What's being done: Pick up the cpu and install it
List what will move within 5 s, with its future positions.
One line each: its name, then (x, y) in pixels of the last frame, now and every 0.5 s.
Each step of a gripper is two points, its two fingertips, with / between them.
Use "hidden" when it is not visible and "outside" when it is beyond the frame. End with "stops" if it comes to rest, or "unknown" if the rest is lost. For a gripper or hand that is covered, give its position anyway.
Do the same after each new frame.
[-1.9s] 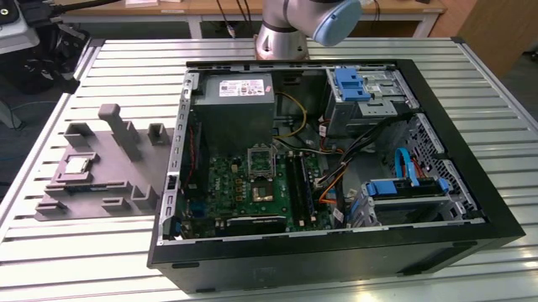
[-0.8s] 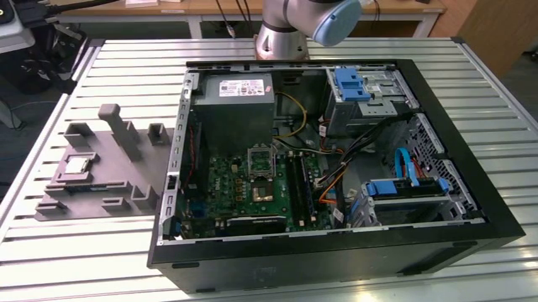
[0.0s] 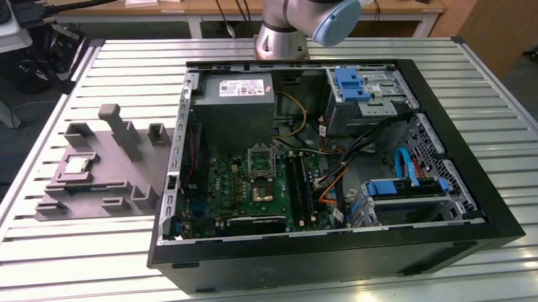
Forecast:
gripper: (71, 96)/(70, 96) (69, 97)/(69, 97) (68, 97)/(68, 97) (67, 97)/(67, 97) (66, 97)/(66, 97) (63, 97)/(63, 97) (57, 98)/(56, 98) (54, 98)/(54, 98) (53, 98)/(53, 98) (47, 99)/(47, 99) (34, 100)/(34, 100)

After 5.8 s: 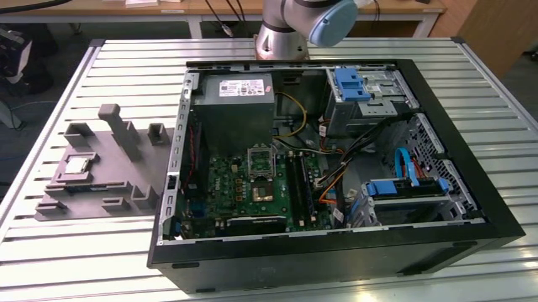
gripper: (26, 101)/(26, 101) (26, 101)/(25, 101) (25, 101)/(25, 101) (37, 100)/(12, 100) (42, 99)/(4, 101) (43, 100)/(5, 102) (45, 106)/(8, 107) stops

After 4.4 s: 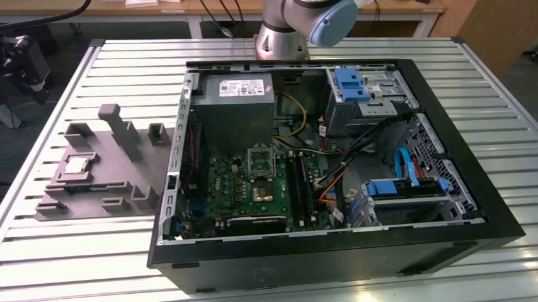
gripper: (47, 107)/(10, 109) (47, 108)/(10, 109) (47, 108)/(11, 110) (50, 111)/(14, 113) (51, 112)/(15, 114) (51, 113)/(15, 114) (53, 115)/(17, 117) (55, 118)/(19, 120) (55, 118)/(19, 121) (58, 121)/(22, 124) (63, 127)/(28, 130)

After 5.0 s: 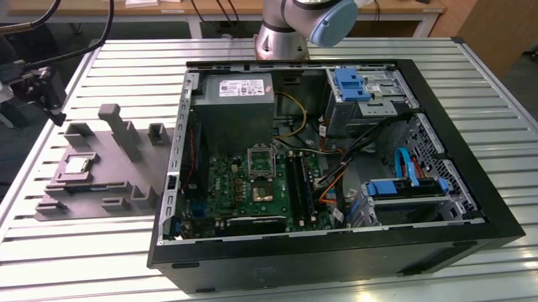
gripper: (63, 127)/(28, 130) (67, 132)/(33, 134) (68, 133)/(34, 135) (68, 134)/(34, 136) (69, 134)/(35, 137) (71, 137)/(37, 139) (71, 138)/(38, 141) (71, 139)/(38, 141) (73, 142)/(41, 144) stops

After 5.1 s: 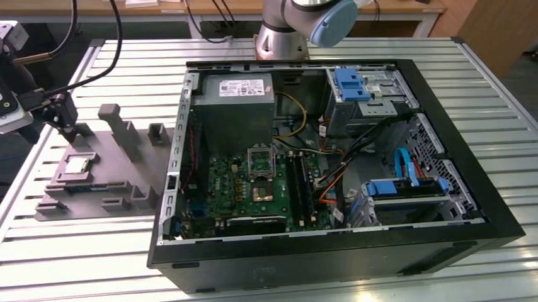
gripper: (76, 145)/(43, 147) (76, 146)/(44, 148) (77, 148)/(46, 150) (80, 151)/(49, 153) (82, 154)/(52, 156) (85, 157)/(55, 159) (87, 160)/(57, 162) (88, 162)/(58, 164) (88, 162)/(58, 164) (90, 164)/(61, 166) (92, 167)/(63, 168)

